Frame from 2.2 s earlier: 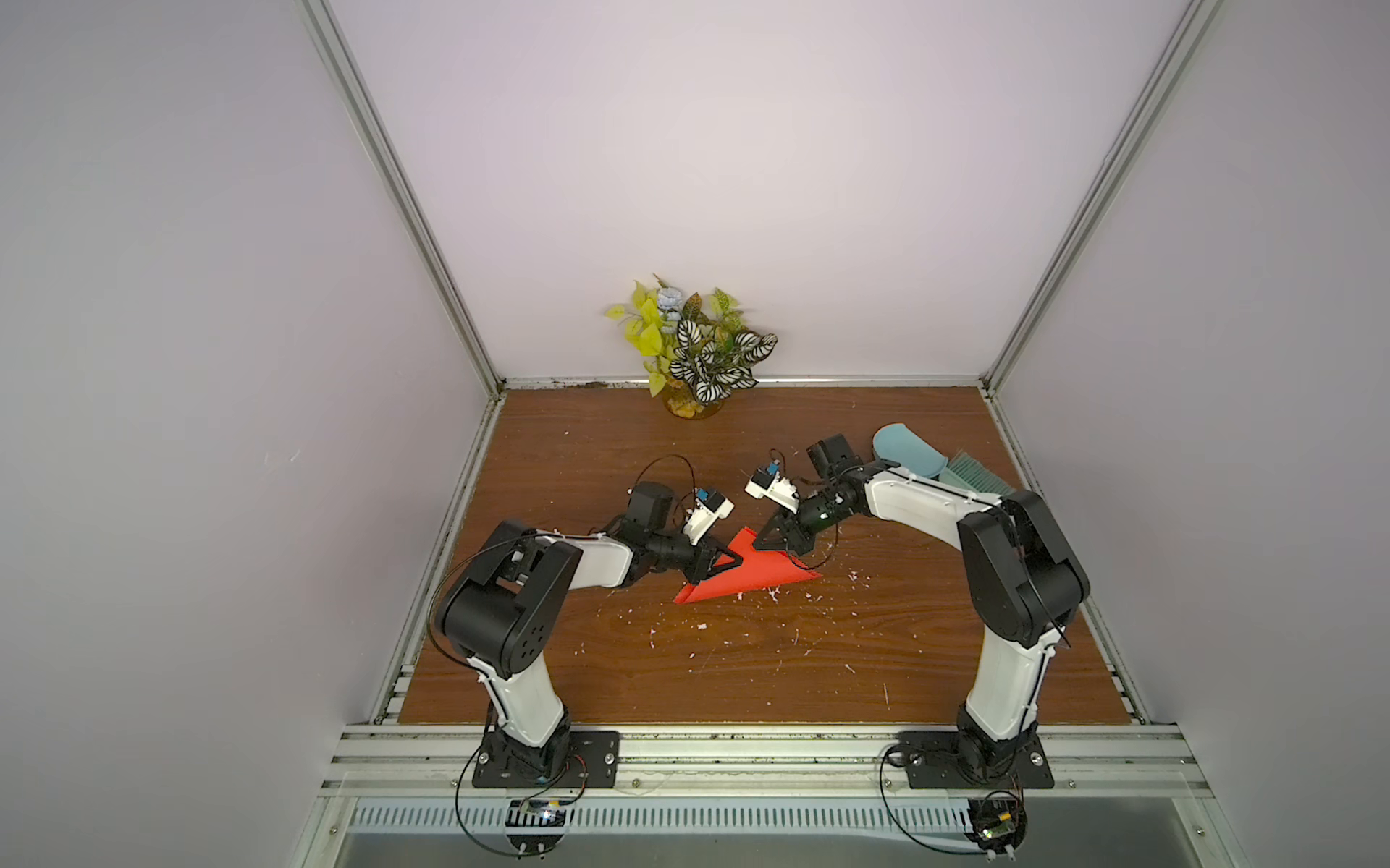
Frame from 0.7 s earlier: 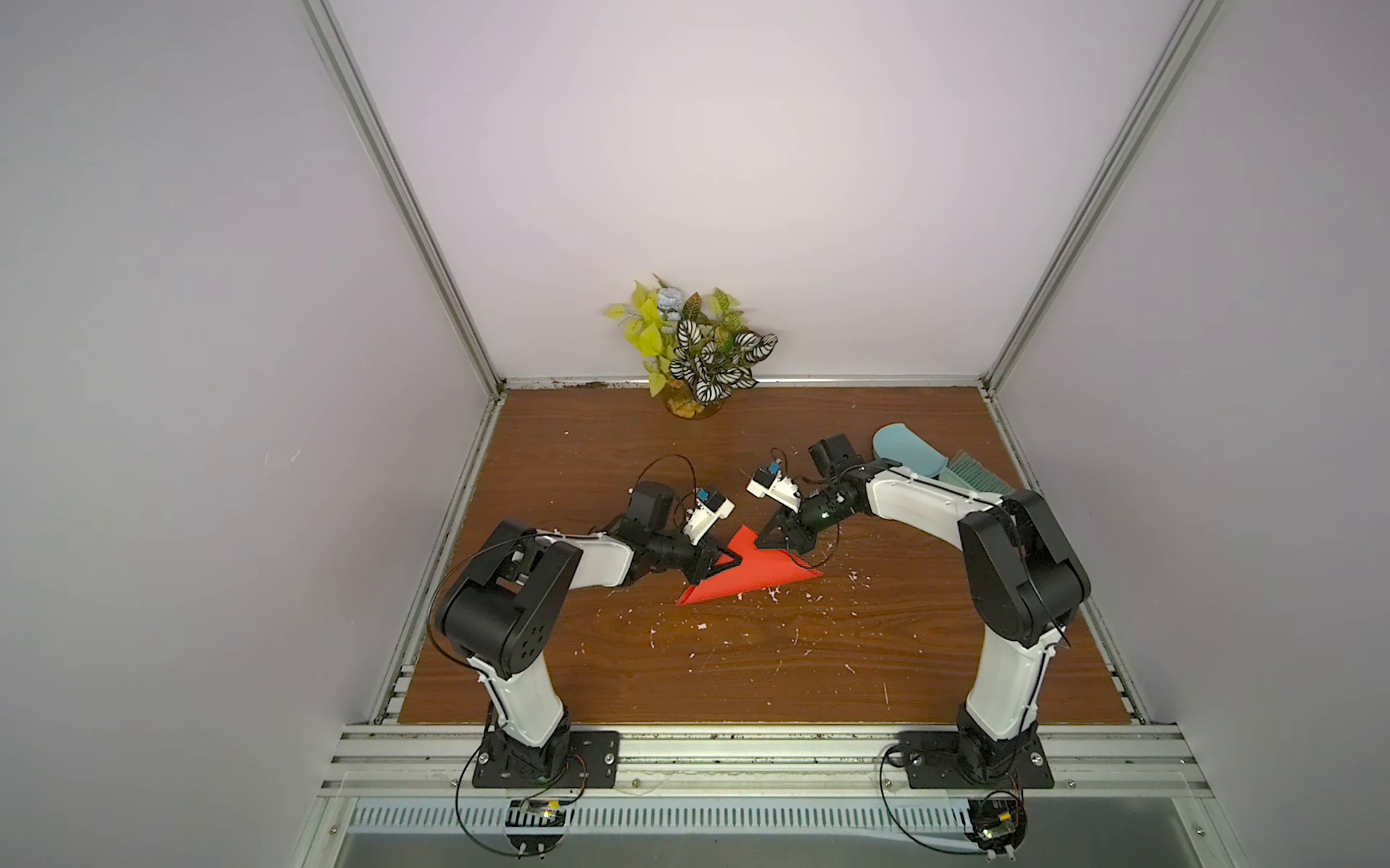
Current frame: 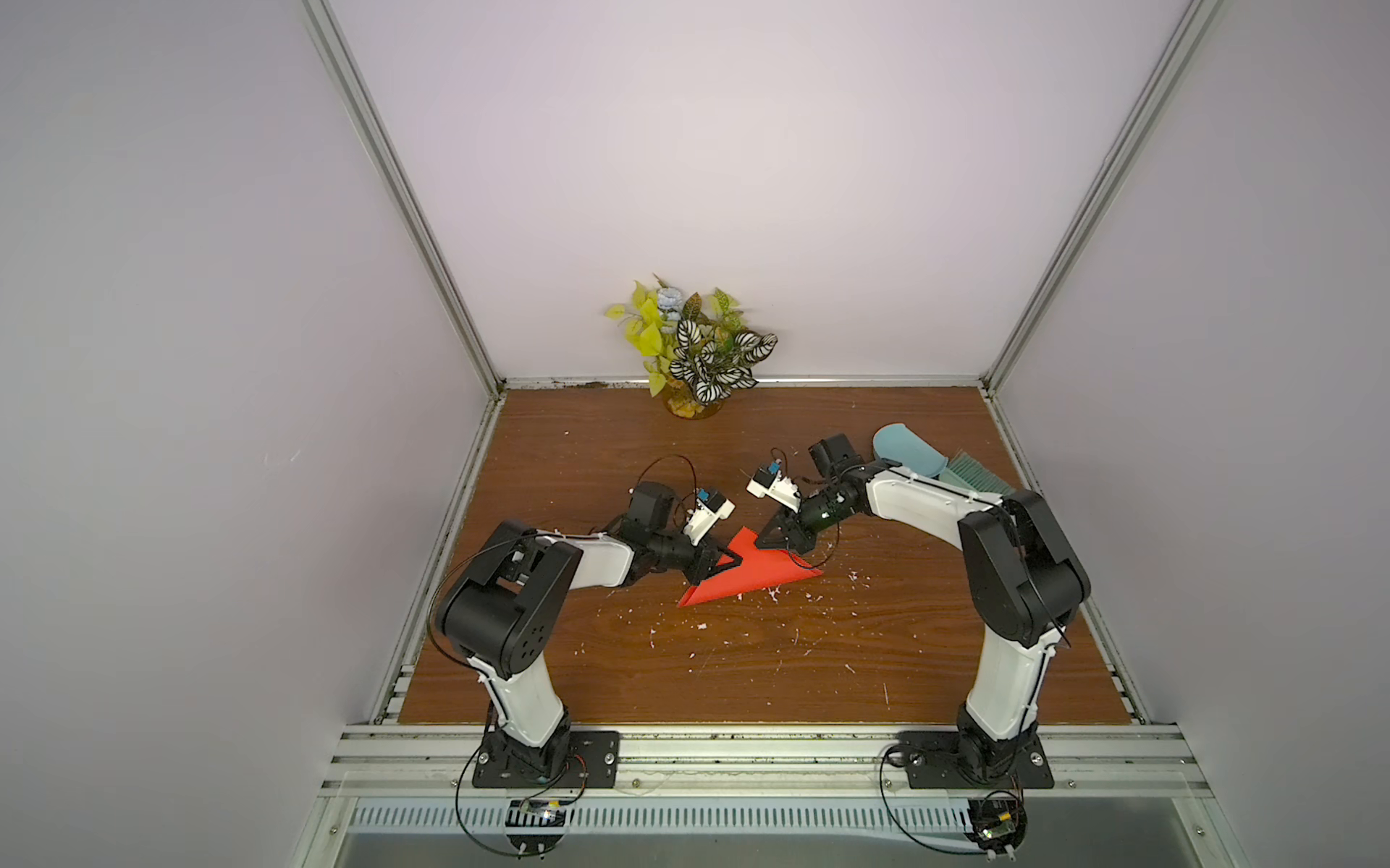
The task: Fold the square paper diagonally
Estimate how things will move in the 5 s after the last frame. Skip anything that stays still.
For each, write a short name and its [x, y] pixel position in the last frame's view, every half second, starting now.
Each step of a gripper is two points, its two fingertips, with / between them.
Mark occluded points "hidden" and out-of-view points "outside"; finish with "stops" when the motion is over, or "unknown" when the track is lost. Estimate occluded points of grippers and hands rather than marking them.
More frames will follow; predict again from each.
robot's right gripper: [756, 542]/[756, 542] [756, 542]/[756, 542] [764, 534]/[768, 524] [768, 524]/[771, 500] [756, 533]/[756, 517] [755, 525]/[755, 521] stops

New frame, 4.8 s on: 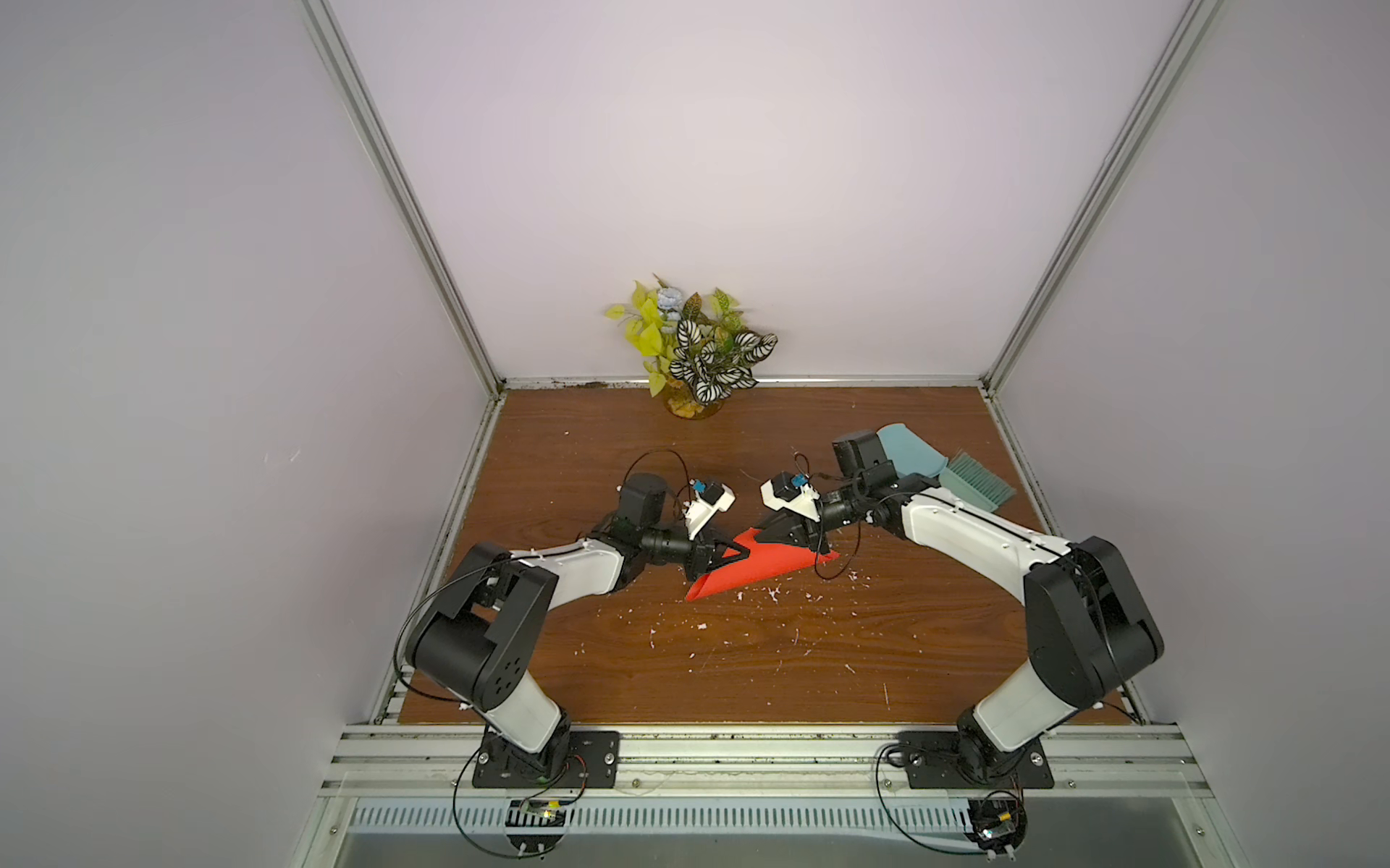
robot's left gripper: [749, 554]/[749, 554] [749, 554]/[749, 554] [749, 554]/[749, 554] [748, 549]/[750, 555] [727, 521]/[741, 550] [741, 528]/[751, 555] [753, 540]/[756, 550] [759, 542]/[759, 542] [776, 535]/[776, 535] [749, 522]/[749, 522] [726, 529]/[726, 529]
robot's right gripper: [754, 536]/[753, 528] [755, 536]/[754, 529] [757, 536]/[756, 532] [757, 533]/[757, 533] [759, 535]/[759, 535] [760, 540]/[760, 540] [756, 537]/[756, 537] [757, 528]/[757, 521] [829, 482]/[846, 468] [813, 510]/[827, 507] [761, 522]/[771, 523]

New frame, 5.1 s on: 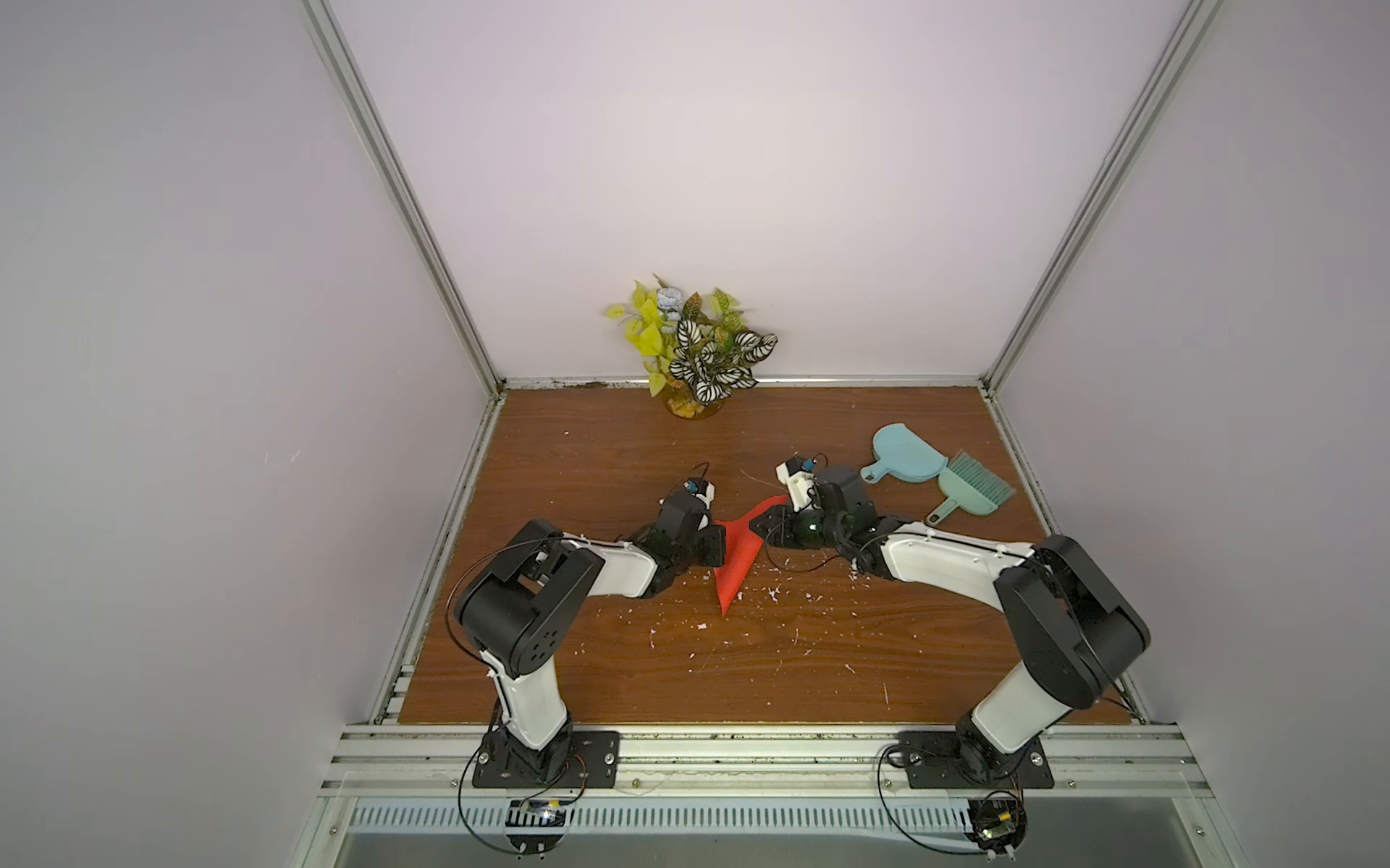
robot's right gripper: [749, 525]/[759, 526] [727, 531]/[733, 532] [738, 544]/[743, 544] [760, 555]/[764, 556] [753, 549]/[754, 549] [742, 559]/[742, 559] [743, 553]/[743, 553] [742, 534]/[743, 534] [738, 535]/[739, 535] [738, 529]/[738, 529] [739, 514]/[740, 514]

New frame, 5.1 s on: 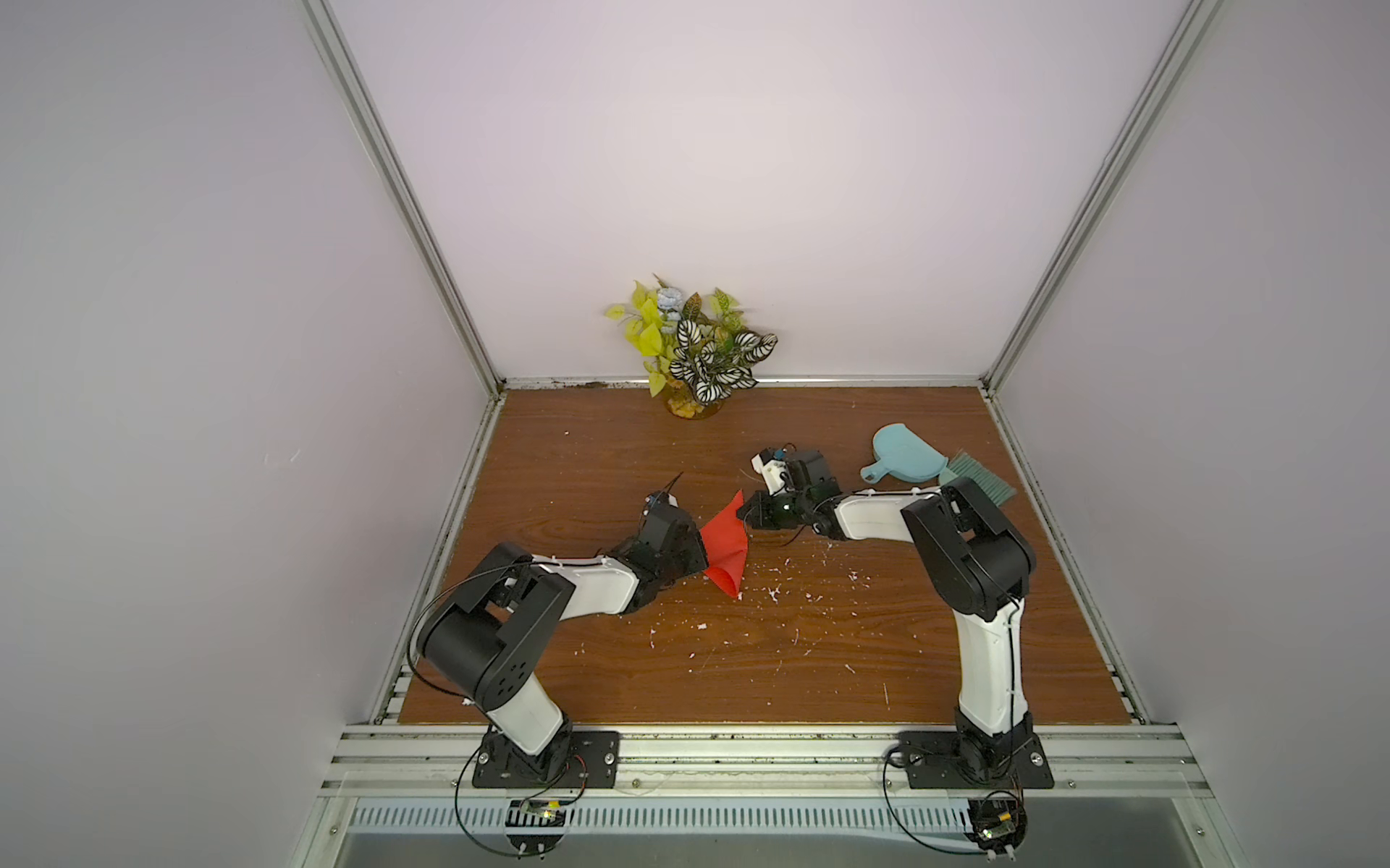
red square paper: [725, 545] [723, 547] [725, 545] [729, 538] [734, 512] stops
robot's left gripper: [699, 548]/[699, 548] [699, 548]/[699, 548] [699, 548]/[699, 548] [700, 543]/[700, 543] [707, 509]/[707, 509] stops
robot's right gripper: [738, 512]/[739, 512] [740, 498]/[741, 498] [747, 488]/[748, 488] [767, 476]/[769, 476] [765, 517]/[767, 517] [744, 504]/[746, 504] [743, 523]/[746, 523] [745, 528]/[748, 529] [743, 512]/[746, 512] [741, 532]/[744, 532] [744, 544]/[747, 544]

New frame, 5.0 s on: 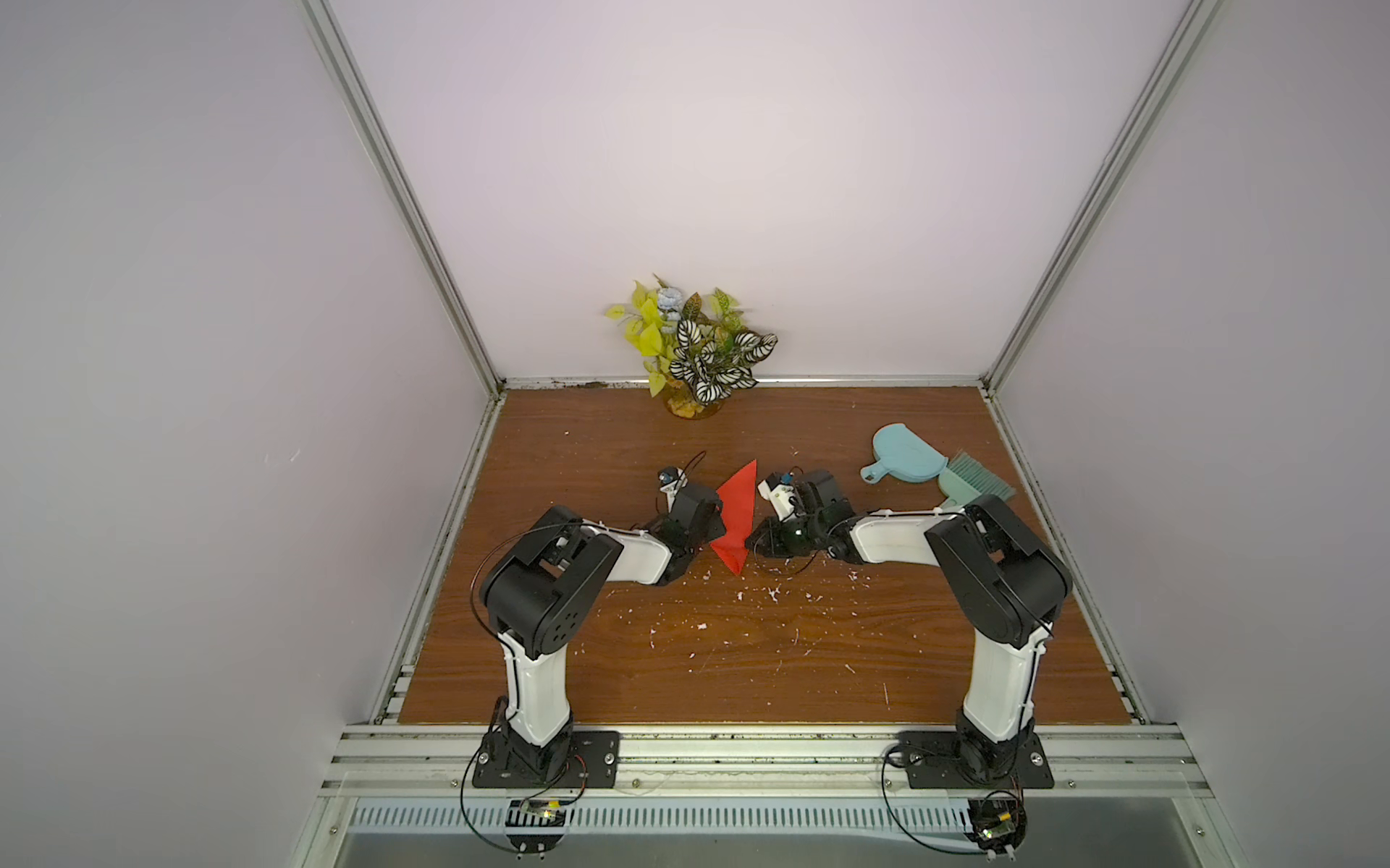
robot's right gripper: [744, 544]/[747, 544] [737, 522]/[739, 522] [740, 547]/[742, 547] [741, 560]/[743, 559] [731, 534]/[733, 534] [739, 559]/[741, 559] [746, 571]/[748, 571] [751, 579]/[753, 579] [754, 564]/[756, 564] [745, 561]/[746, 561] [750, 577]/[751, 577]

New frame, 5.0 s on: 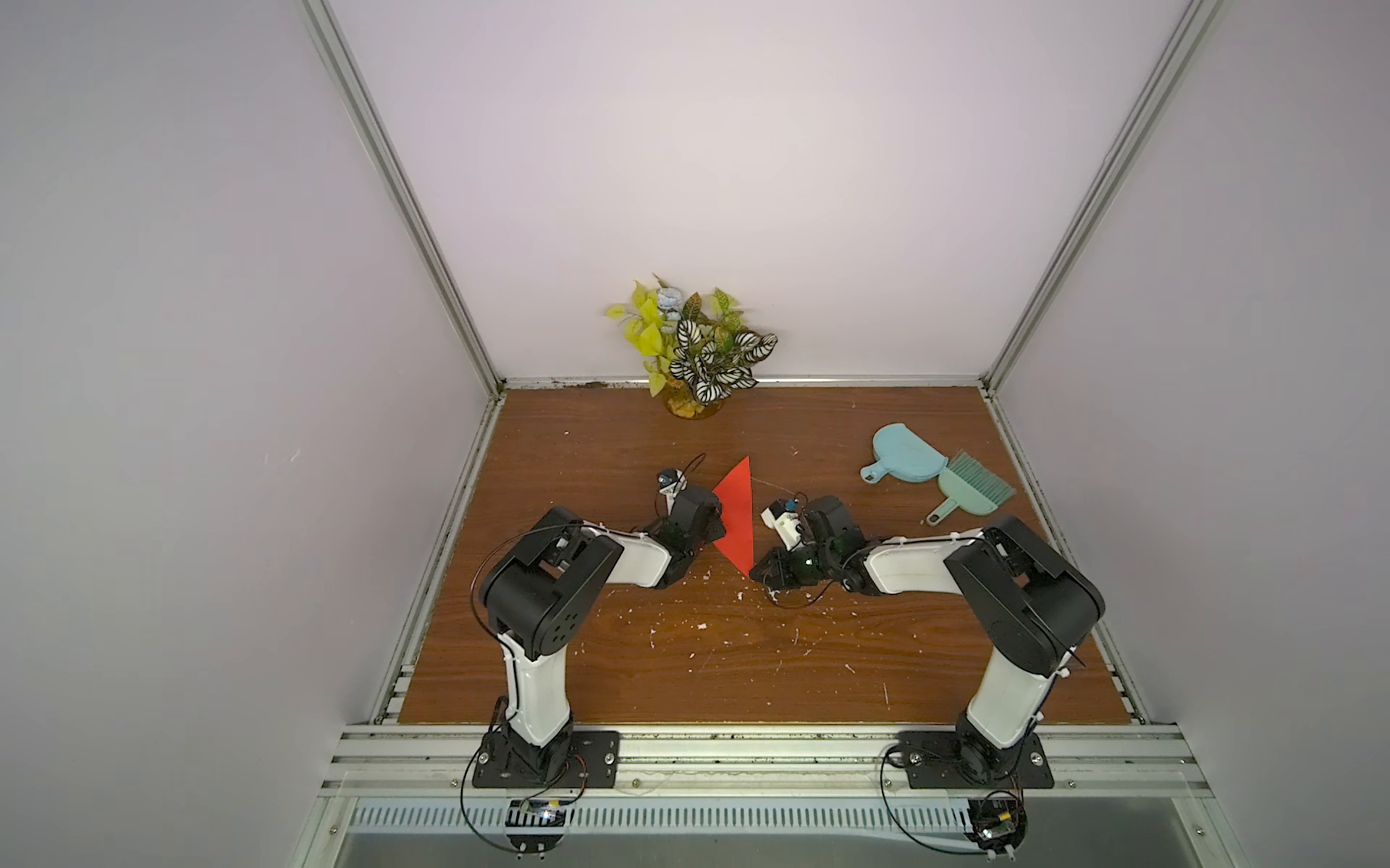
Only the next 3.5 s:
robot's left gripper: [704, 513]/[704, 513] [704, 513]/[704, 513] [689, 507]/[709, 499] [638, 459]/[683, 443] [520, 516]/[573, 492] [532, 522]/[584, 510] [526, 510]/[578, 498] [527, 507]/[579, 496]
robot's right gripper: [750, 577]/[751, 577] [752, 587]/[753, 587] [786, 529]/[790, 529] [859, 471]/[872, 472] [909, 515]/[961, 523] [908, 513]/[961, 516] [904, 505]/[956, 505] [904, 505]/[956, 505]

